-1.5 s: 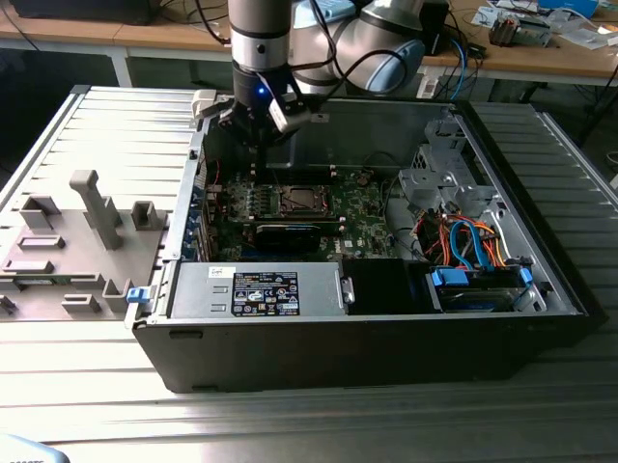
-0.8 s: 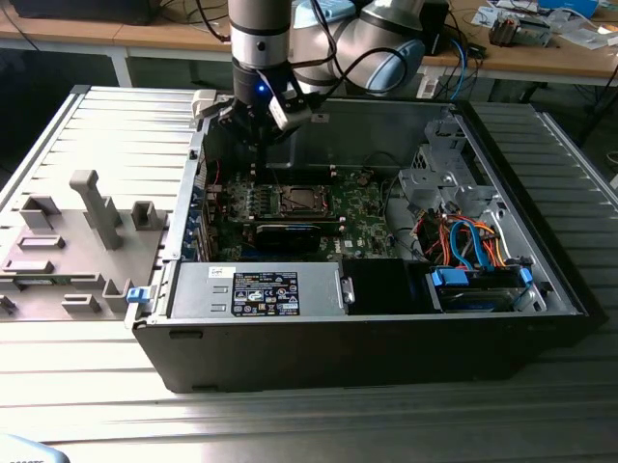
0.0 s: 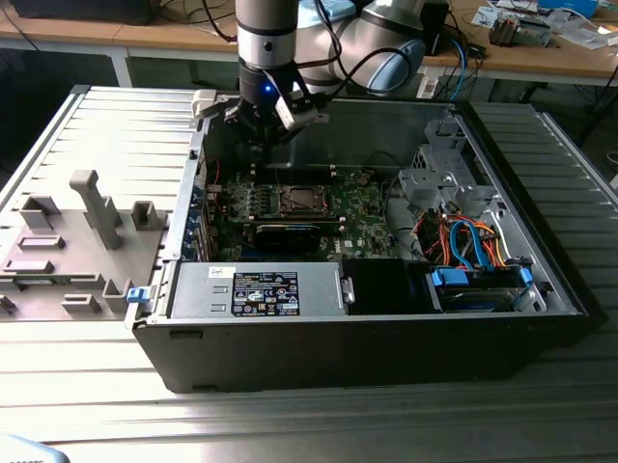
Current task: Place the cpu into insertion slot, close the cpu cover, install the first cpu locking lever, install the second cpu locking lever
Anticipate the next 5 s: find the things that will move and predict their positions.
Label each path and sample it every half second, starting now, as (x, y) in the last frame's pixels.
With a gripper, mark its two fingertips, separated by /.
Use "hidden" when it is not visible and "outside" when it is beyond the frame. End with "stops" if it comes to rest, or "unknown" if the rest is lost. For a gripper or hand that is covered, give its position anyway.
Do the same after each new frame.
metal cpu locking lever: (276, 173) (277, 172) (279, 172) (280, 172) (282, 172) (290, 173) (297, 176) stops
gripper: (267, 163)/(266, 163) (270, 163)/(270, 163) (272, 163)/(272, 163) (275, 163)/(275, 163) (278, 163)/(278, 163) (280, 163)/(280, 163) (282, 163)/(282, 163) (284, 163)/(284, 163) stops

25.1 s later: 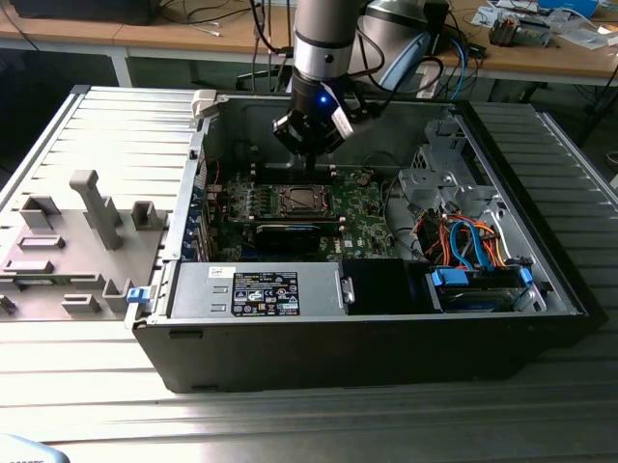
gripper: (309, 172)/(309, 172) (309, 173)/(309, 173) (309, 173)/(309, 173) (309, 173)/(309, 173) (309, 173)/(309, 173) (309, 176)/(309, 176) (310, 178)/(309, 178) (310, 181)/(309, 181) (310, 184)/(310, 184) (310, 187)/(310, 187) (310, 181)/(310, 181)

